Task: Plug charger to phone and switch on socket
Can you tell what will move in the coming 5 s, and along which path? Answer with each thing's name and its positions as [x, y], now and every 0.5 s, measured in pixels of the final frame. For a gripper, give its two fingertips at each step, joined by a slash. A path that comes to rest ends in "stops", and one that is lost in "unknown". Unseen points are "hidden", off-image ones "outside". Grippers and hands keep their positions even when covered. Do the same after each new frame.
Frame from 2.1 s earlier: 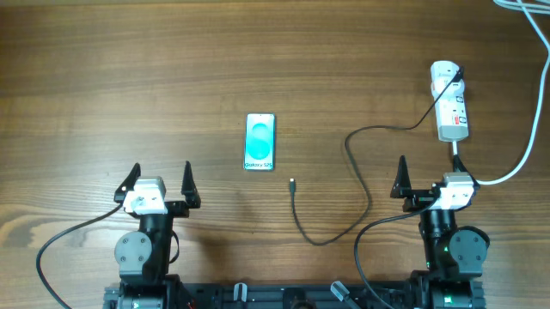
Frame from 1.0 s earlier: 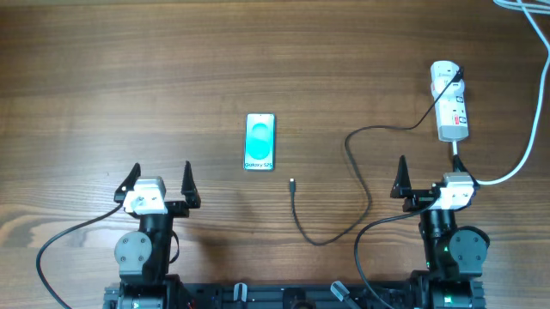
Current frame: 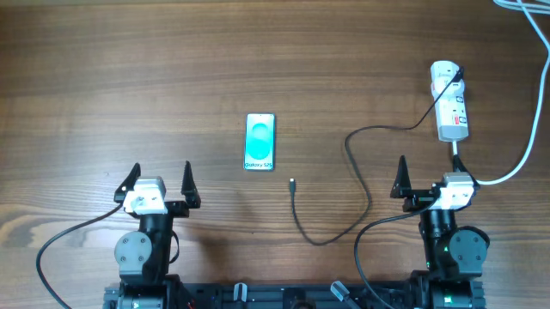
robot's left gripper: [140, 165]/[187, 163] [164, 161]/[207, 168] [168, 150]/[208, 168] [165, 138]/[206, 132] [212, 138]/[250, 122] [214, 145]/[257, 137] [231, 126]/[272, 120] [238, 128]/[278, 125] [240, 137]/[279, 134] [237, 148]/[276, 144] [238, 141]/[277, 138]

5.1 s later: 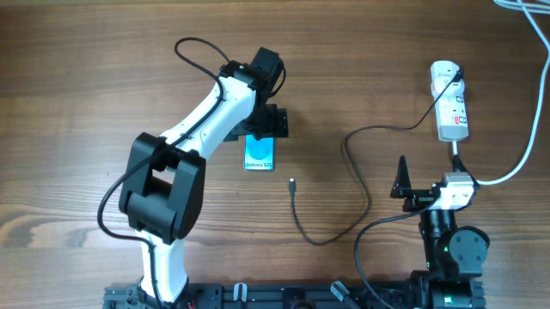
blue-screen Galaxy phone: [260, 142] [260, 142] [260, 142] [260, 142] [260, 142] [260, 142] [260, 142] [260, 144] [263, 139] [269, 115] [273, 98]
robot's left gripper: [239, 138]/[279, 136] [242, 138]/[280, 136] [243, 145]/[281, 144] [244, 146]/[280, 145] [243, 148]/[279, 146] [245, 148]/[277, 147] [247, 149]/[276, 148] [246, 150]/[274, 149] [251, 147]/[279, 142] [261, 130]/[278, 110] [273, 113]/[275, 83]

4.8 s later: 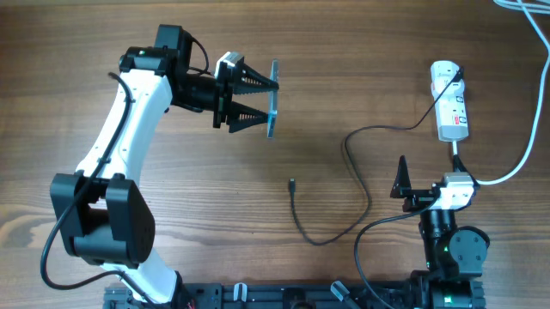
blue-screen Galaxy phone: [272, 99] [273, 96] [258, 89] [256, 90] [256, 90] [256, 90] [256, 90] [258, 91] [262, 93] hidden hidden
robot's left gripper: [271, 115]/[276, 88] [273, 113]/[275, 81] [260, 106]/[259, 73] [258, 107]/[257, 73] [258, 107]/[257, 73] [258, 107]/[257, 73] [258, 107]/[257, 73] [258, 107]/[258, 74] [264, 110]/[265, 77] stops
robot's right gripper: [403, 157]/[452, 156] [403, 157]/[452, 156] [403, 157]/[452, 156] [403, 157]/[452, 156] [403, 157]/[452, 156] [383, 163]/[418, 154] [364, 179]/[381, 171] [364, 146]/[384, 151] [345, 162]/[370, 165] [292, 156]/[339, 140] [244, 117]/[299, 107]

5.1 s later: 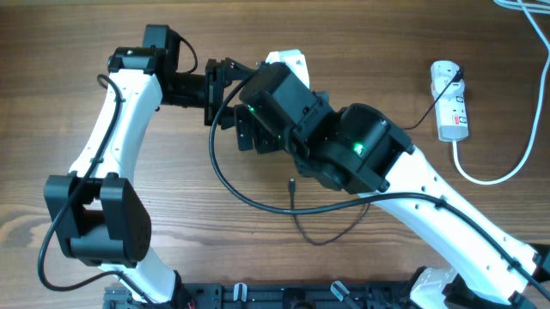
robot's left gripper: [263, 112]/[266, 79] [263, 110]/[266, 77] [263, 110]/[266, 77] [263, 110]/[266, 77] [264, 109]/[265, 76] [263, 111]/[265, 72] [264, 110]/[265, 70] [264, 101]/[265, 79] [264, 98]/[264, 82] [263, 93]/[263, 84] [263, 92]/[264, 91]
robot's right gripper: [243, 115]/[297, 105] [243, 100]/[279, 95] [250, 94]/[274, 91] [254, 92]/[269, 90] [260, 89]/[267, 89] [263, 89]/[265, 89] [269, 81]/[271, 82] [275, 82]/[275, 84] [272, 85]/[272, 87] [268, 85]/[268, 87] [265, 59]/[282, 106]

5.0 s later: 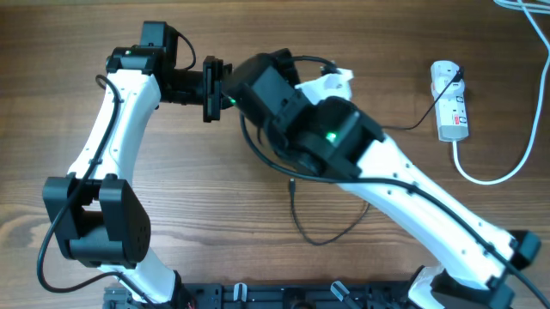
blue-screen Galaxy phone: hidden [262, 87] [262, 84] [261, 82] [245, 84] [210, 90] [183, 99] [170, 112] [167, 115] stops
robot's left gripper: [263, 92]/[264, 91] [262, 88]/[262, 88] [262, 86]/[262, 86] [262, 84]/[262, 84] [241, 77]/[241, 77] [219, 83]/[219, 83] [181, 105]/[181, 105] [166, 113]/[167, 112] stops
robot's right gripper: [270, 59]/[289, 108] [411, 74]/[446, 120] [372, 112]/[415, 137] [368, 130]/[408, 153] [331, 147]/[375, 156] [308, 170]/[333, 169] [285, 173]/[311, 172] [286, 180]/[303, 180] [287, 192]/[303, 192] stops

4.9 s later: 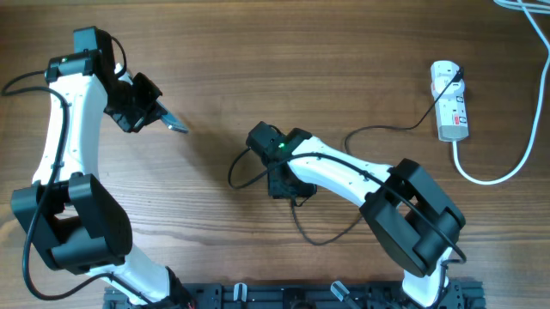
blue-screen Galaxy phone: [167, 116] [167, 116] [167, 116] [167, 116] [169, 113] [191, 84] [234, 79] [260, 85] stops
black charging cable: [356, 169] [356, 169] [356, 169] [356, 169] [356, 169] [352, 168] [349, 167] [343, 161] [340, 157] [339, 155] [338, 152]
robot's left gripper: [165, 115]/[165, 114] [165, 115]/[165, 114] [165, 115]/[165, 114] [165, 115]/[165, 114] [165, 115]/[165, 114] [193, 86]/[193, 86] [254, 86]/[255, 86] [256, 93]/[256, 93] [265, 99]/[265, 99] stops
robot's right gripper: [284, 193]/[299, 192] [288, 194]/[297, 194] [291, 195]/[298, 195] [292, 195]/[297, 195] [294, 195]/[295, 195] [279, 190]/[279, 190] [280, 188]/[281, 188] [262, 175]/[263, 174] [266, 156]/[267, 156] [262, 162]/[262, 161] [261, 154]/[262, 154]

